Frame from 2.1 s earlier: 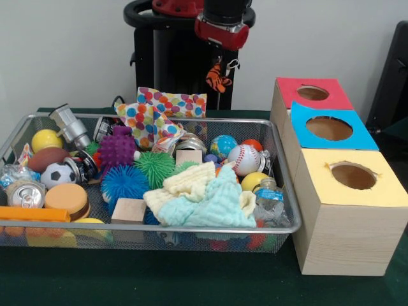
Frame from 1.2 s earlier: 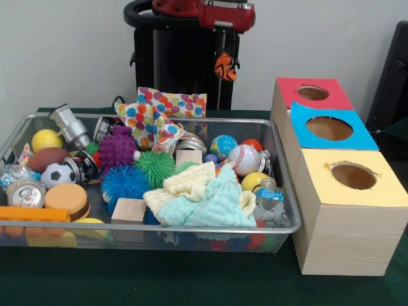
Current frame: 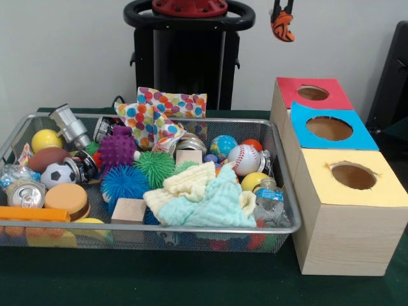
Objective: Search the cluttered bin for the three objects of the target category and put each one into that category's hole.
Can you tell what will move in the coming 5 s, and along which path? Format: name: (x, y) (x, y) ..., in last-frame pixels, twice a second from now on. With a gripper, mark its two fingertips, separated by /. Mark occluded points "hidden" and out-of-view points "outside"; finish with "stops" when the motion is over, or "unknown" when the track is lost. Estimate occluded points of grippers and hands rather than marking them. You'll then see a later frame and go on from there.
orange striped tiger toy: (282, 26) (295, 36) (296, 44) (297, 50) (296, 51) (295, 51) (298, 51) (301, 53) (307, 57) (309, 62) (308, 64)
gripper: (277, 25)/(277, 25) (289, 34)/(288, 34) (291, 42)/(291, 42) (291, 48)/(291, 48) (290, 49)/(290, 49) (289, 50)/(289, 49) (292, 48)/(292, 48) (295, 51)/(295, 51) (300, 55)/(300, 55) (303, 61)/(303, 61) (302, 62)/(302, 62)

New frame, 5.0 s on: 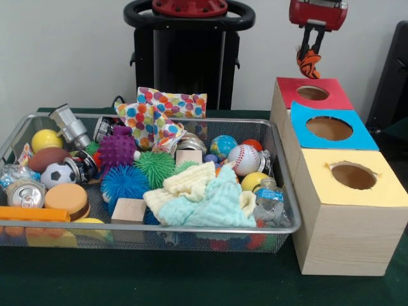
orange striped tiger toy: (308, 64) (310, 67) (313, 72) (312, 73) (311, 74) (312, 76) (316, 80) (323, 87) (321, 90) (316, 93) (314, 95)
gripper: (302, 62)/(302, 62) (304, 65)/(304, 65) (307, 71)/(306, 70) (305, 71)/(305, 71) (303, 75)/(303, 74) (303, 76)/(303, 76) (310, 80)/(310, 80) (317, 87)/(317, 87) (315, 92)/(314, 92) (309, 98)/(309, 98) (305, 105)/(305, 105)

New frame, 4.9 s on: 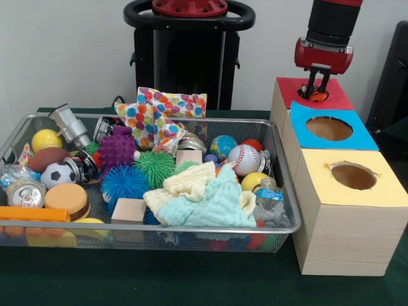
gripper: (307, 102)/(307, 102) (305, 105)/(305, 105) (305, 105)/(305, 105) (306, 105)/(306, 105) (307, 104)/(307, 104) (310, 102)/(310, 102) (311, 99)/(311, 99) (312, 97)/(312, 97) (313, 94)/(312, 94) (315, 95)/(315, 95) (329, 96)/(308, 93)

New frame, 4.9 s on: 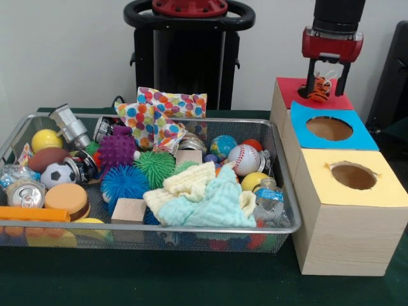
gripper: (329, 96)/(308, 93) (336, 94)/(314, 91) (337, 94)/(315, 92) (327, 93)/(325, 93) (329, 90)/(329, 90) (326, 85)/(326, 85) (315, 84)/(315, 84) (313, 80)/(313, 80) (322, 76)/(322, 76) (323, 76)/(323, 76) (317, 83)/(317, 83)

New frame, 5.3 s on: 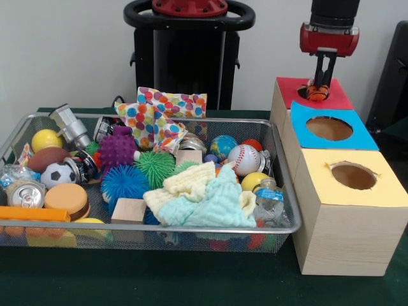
gripper: (316, 86)/(316, 86) (315, 93)/(315, 93) (310, 99)/(310, 99) (311, 97)/(311, 97) (314, 71)/(314, 71) (310, 62)/(310, 62) (286, 76)/(286, 76) (267, 90)/(267, 90) (273, 100)/(273, 100) (268, 115)/(268, 115) (265, 119)/(265, 119)

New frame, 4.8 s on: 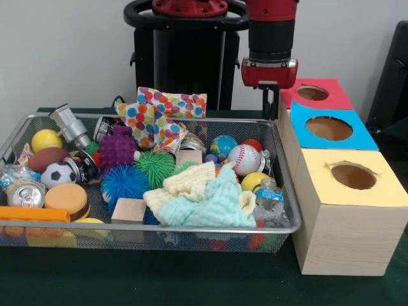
blue globe ball: (224, 148) (224, 148) (224, 148) (224, 148) (224, 148) (224, 148) (224, 148) (216, 148) (206, 150) (203, 152) (202, 156)
small red-orange ball: (252, 149) (252, 149) (252, 149) (252, 149) (252, 149) (252, 154) (252, 154) (250, 153) (245, 151) stops
wooden cube: (189, 161) (189, 161) (189, 161) (189, 161) (189, 161) (189, 161) (189, 161) (185, 161) (180, 162) (178, 163) (176, 165)
crushed silver can: (190, 145) (190, 145) (190, 145) (190, 145) (190, 145) (190, 145) (190, 145) (185, 145) (176, 146) stops
polka-dot bean bag: (172, 105) (172, 105) (172, 105) (172, 105) (172, 105) (172, 105) (172, 105) (172, 105) (163, 106) (160, 106) (160, 106)
gripper: (265, 119)/(265, 119) (262, 122)/(262, 122) (254, 125)/(254, 125) (246, 127)/(246, 127) (242, 138)/(242, 138) (241, 149)/(241, 149) (242, 150)/(242, 150) (234, 150)/(234, 150) (214, 150)/(214, 150) (212, 150)/(212, 150) (206, 159)/(206, 159)

